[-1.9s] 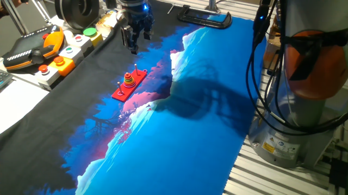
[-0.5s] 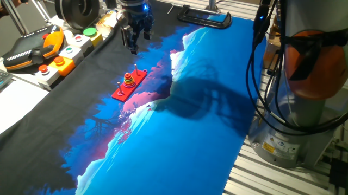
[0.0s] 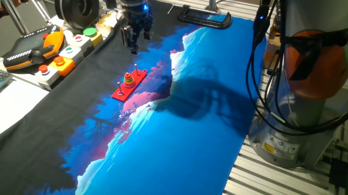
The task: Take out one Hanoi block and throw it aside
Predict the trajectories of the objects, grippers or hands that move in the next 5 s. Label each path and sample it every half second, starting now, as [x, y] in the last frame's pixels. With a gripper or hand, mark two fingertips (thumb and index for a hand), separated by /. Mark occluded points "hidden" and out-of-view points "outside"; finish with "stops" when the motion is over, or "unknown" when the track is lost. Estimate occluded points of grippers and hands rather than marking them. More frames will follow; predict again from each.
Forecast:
human hand: outside outside outside outside [11, 5]/[15, 9] [12, 6]/[16, 11] [13, 7]/[17, 12] [14, 8]/[18, 13] [14, 7]/[20, 12] [16, 6]/[22, 9] [17, 4]/[25, 8]
gripper: [135, 52]/[148, 39] [135, 52]/[148, 39] [138, 52]/[146, 42] [140, 50]/[143, 47] [138, 55]/[138, 54] [137, 59]/[137, 59] [134, 62]/[134, 62] [133, 65]/[133, 65] [132, 66]/[132, 66] [132, 67]/[132, 67] [132, 69]/[132, 69]

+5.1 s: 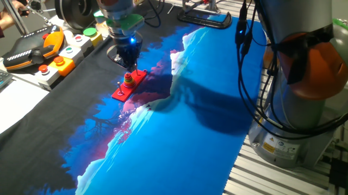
gripper: [131, 69]/[131, 69] [131, 69]/[131, 69] [131, 69]/[131, 69] [128, 71]/[131, 68] [125, 75]/[132, 69] [125, 77]/[131, 71] [125, 78]/[131, 72] [125, 78]/[131, 72] [126, 78]/[130, 73] [126, 76]/[129, 73] [125, 74]/[129, 71]

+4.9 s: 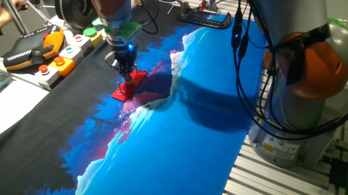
small red Hanoi ring: [127, 75] [127, 70] [130, 61] [137, 55] [140, 56] [140, 60] [141, 62] [141, 63] [142, 66] stops
human hand: [16, 3]/[25, 5] [15, 2]/[22, 3] outside outside [21, 1]/[26, 2] [24, 2]/[29, 4] [25, 3]/[31, 6] [26, 3]/[31, 6] [26, 3]/[31, 6] [25, 2]/[30, 5] outside
gripper: [126, 75]/[129, 71] [125, 71]/[129, 67] [130, 61]/[133, 57] [137, 55]/[141, 52] [141, 56]/[144, 53] [140, 60]/[143, 57] [140, 63]/[143, 60] [141, 64]/[143, 61] [140, 64]/[143, 61] [139, 65]/[144, 60] [139, 57]/[143, 53]

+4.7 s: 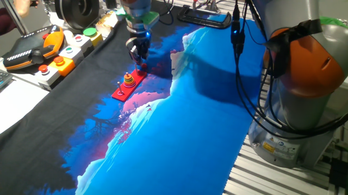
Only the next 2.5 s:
gripper: [139, 64]/[144, 59] [140, 56]/[143, 53] [140, 51]/[140, 51] [138, 50]/[138, 50] [140, 47]/[140, 47] [140, 46]/[140, 46]

